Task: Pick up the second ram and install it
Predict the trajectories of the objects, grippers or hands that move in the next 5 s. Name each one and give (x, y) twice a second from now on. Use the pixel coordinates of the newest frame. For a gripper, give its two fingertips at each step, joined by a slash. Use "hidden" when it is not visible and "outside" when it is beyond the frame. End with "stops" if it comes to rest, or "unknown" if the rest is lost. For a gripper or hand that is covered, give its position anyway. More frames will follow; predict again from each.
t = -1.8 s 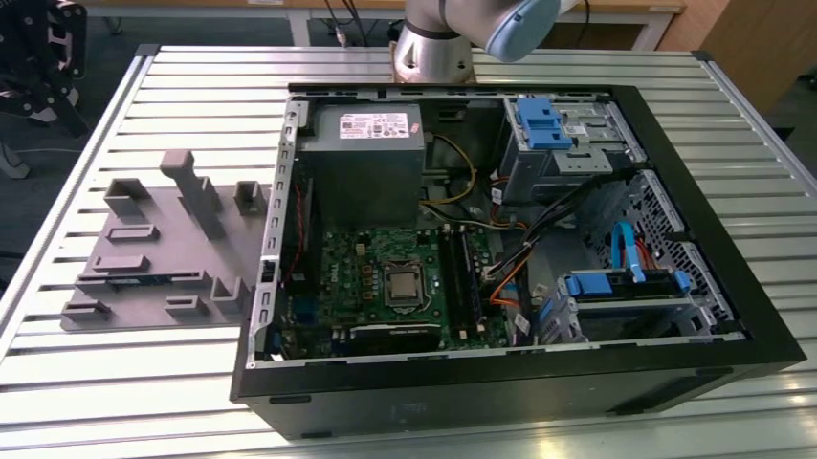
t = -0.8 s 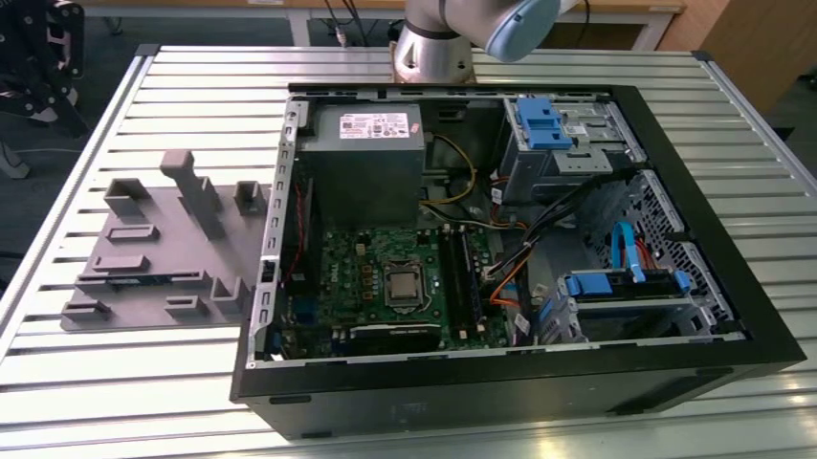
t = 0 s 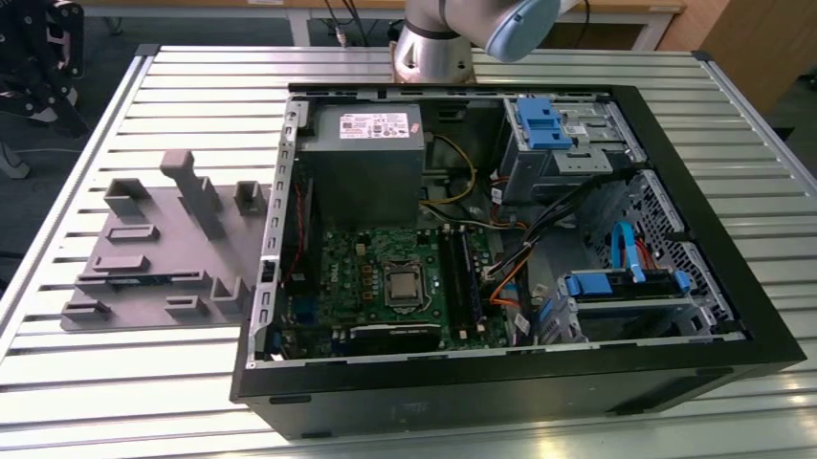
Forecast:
gripper: (81, 141)/(81, 141) (81, 141)/(81, 141) (81, 141)/(80, 142) (80, 142)/(79, 143) (78, 141)/(77, 141) (78, 141)/(77, 142) (76, 143)/(76, 143) (81, 139)/(70, 154) (86, 138)/(66, 167) (90, 144)/(71, 174) (92, 151)/(75, 180)

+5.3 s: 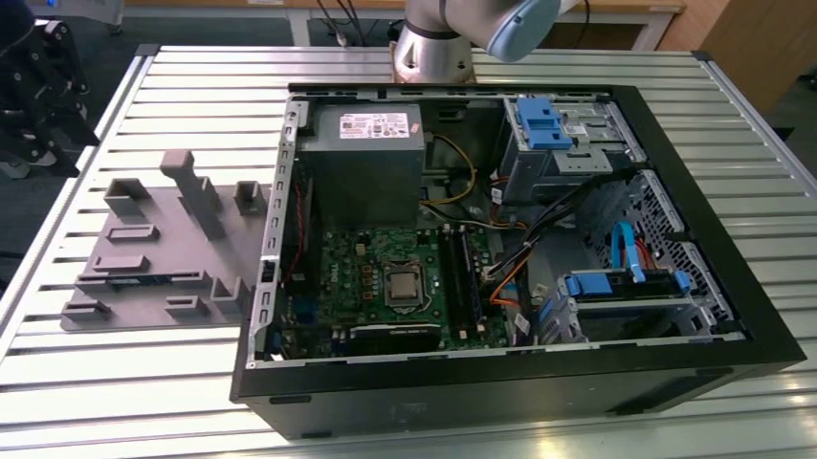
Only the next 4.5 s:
gripper: (93, 152)/(75, 181) (93, 153)/(75, 182) (93, 154)/(75, 184) (93, 156)/(76, 186) (94, 159)/(77, 188) (95, 161)/(78, 191) (97, 165)/(80, 195) stops

